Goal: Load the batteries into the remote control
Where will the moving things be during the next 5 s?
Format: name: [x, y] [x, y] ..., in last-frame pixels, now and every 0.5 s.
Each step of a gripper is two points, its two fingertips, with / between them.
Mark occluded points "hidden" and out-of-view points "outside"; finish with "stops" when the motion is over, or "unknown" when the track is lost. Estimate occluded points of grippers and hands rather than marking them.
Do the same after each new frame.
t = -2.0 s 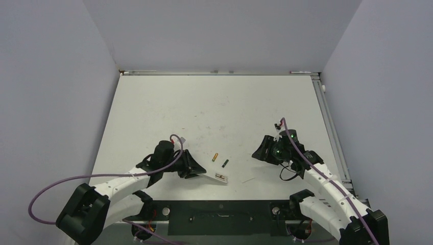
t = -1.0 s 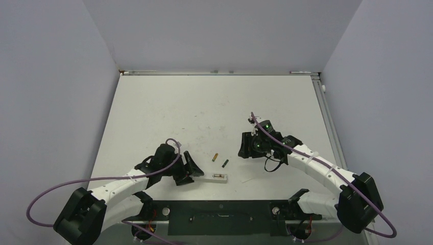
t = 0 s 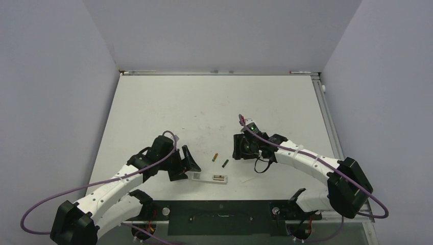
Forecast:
robot's left gripper: [188, 176]/[200, 169] [183, 166]/[196, 162] [181, 168]/[195, 164] [183, 169]/[196, 167] [185, 170]/[197, 169] [185, 170]/[197, 169] [185, 170]/[197, 168] [184, 170]/[196, 168] [185, 170]/[197, 167] [190, 166]/[201, 162] [190, 168]/[201, 163]
robot's right gripper: [234, 156]/[242, 155] [224, 158]/[233, 158] [217, 160]/[226, 160] [217, 162]/[226, 164] [218, 163]/[225, 165] [219, 163]/[225, 164] [223, 161]/[227, 162] [224, 163]/[226, 163] [223, 155]/[225, 155] [224, 154]/[226, 153] [223, 163]/[224, 161]

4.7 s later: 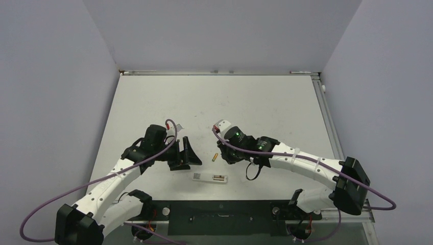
robot's left gripper: [190, 167]/[201, 162] [189, 171]/[200, 166] [188, 172]/[199, 166] [187, 172]/[198, 165] [187, 171]/[198, 164] [187, 171]/[198, 164] [186, 172]/[197, 165] stops
robot's right gripper: [223, 157]/[225, 155] [223, 167]/[224, 165] [221, 173]/[222, 171] [218, 175]/[218, 173] [218, 177]/[218, 174] [219, 176]/[219, 174] [220, 178]/[220, 176] [219, 178]/[219, 175] [219, 175]/[220, 173] [218, 175]/[219, 171] [217, 169]/[219, 164]

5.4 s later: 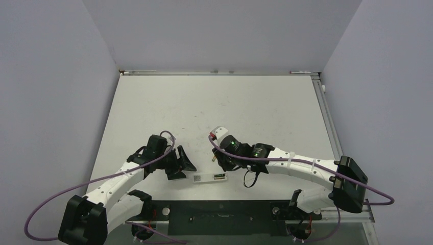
robot's left gripper: [186, 175]/[196, 169] [191, 178]/[198, 174] stops
robot's right gripper: [219, 163]/[224, 160] [225, 163]/[230, 161] [222, 166]/[226, 165] [222, 168]/[226, 167] [221, 172]/[225, 171] [221, 173]/[224, 173] [221, 174]/[223, 174] [221, 174]/[223, 174] [221, 174]/[223, 174] [219, 174]/[221, 173] [221, 163]/[224, 162]

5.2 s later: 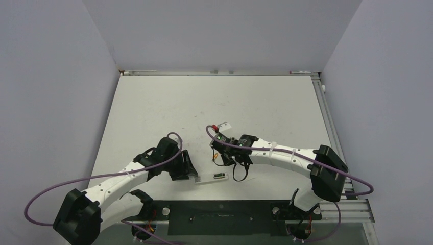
dark green battery: [219, 175] [219, 175] [219, 175] [218, 179] [216, 182] [215, 186] [209, 183] [206, 180] stops
robot's left gripper: [189, 177]/[197, 174] [194, 188]/[201, 186] [198, 190]/[202, 189] [199, 187]/[203, 186] [200, 184]/[204, 183] [200, 181]/[204, 179] [203, 174]/[208, 173] [210, 172]/[215, 172] [209, 170]/[216, 169] [196, 161]/[205, 160] [188, 161]/[198, 159]
robot's right gripper: [227, 160]/[230, 159] [231, 162]/[233, 162] [228, 166]/[229, 165] [225, 174]/[227, 173] [223, 183]/[225, 182] [220, 188]/[221, 187] [215, 189]/[216, 188] [215, 185]/[217, 184] [221, 167]/[227, 164] [225, 156]/[232, 152] [221, 160]/[229, 157]

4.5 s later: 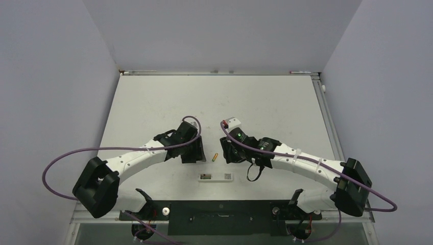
robot's left gripper: [196, 161]/[205, 160] [188, 161]/[198, 159] [187, 163]/[197, 161] [185, 165]/[195, 163] [187, 168]/[197, 166] [187, 168]/[197, 166] [187, 171]/[196, 168] [188, 174]/[198, 171] [188, 174]/[197, 170] [183, 173]/[192, 168] [179, 174]/[188, 167]
robot's right gripper: [225, 156]/[232, 152] [221, 160]/[229, 157] [211, 159]/[219, 158] [209, 157]/[215, 157] [211, 158]/[216, 158] [213, 158]/[216, 159] [217, 158]/[219, 158] [216, 158]/[218, 157] [213, 171]/[214, 169] [212, 174]/[213, 172] [210, 177]/[210, 174]

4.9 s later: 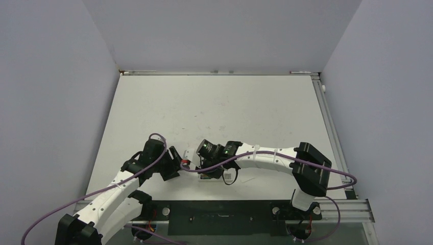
robot's left gripper: [179, 174]/[188, 167] [179, 174]/[189, 168] [181, 175]/[190, 169] [186, 175]/[193, 170] [194, 178]/[199, 175] [197, 177]/[200, 176] stops
robot's right gripper: [210, 176]/[210, 174] [208, 179]/[209, 175] [208, 178]/[208, 174] [207, 168]/[210, 164] [212, 174]/[216, 172] [209, 173]/[213, 172] [209, 176]/[212, 176] [209, 176]/[211, 175] [209, 175]/[212, 175] [208, 171]/[212, 171] [208, 172]/[211, 171]

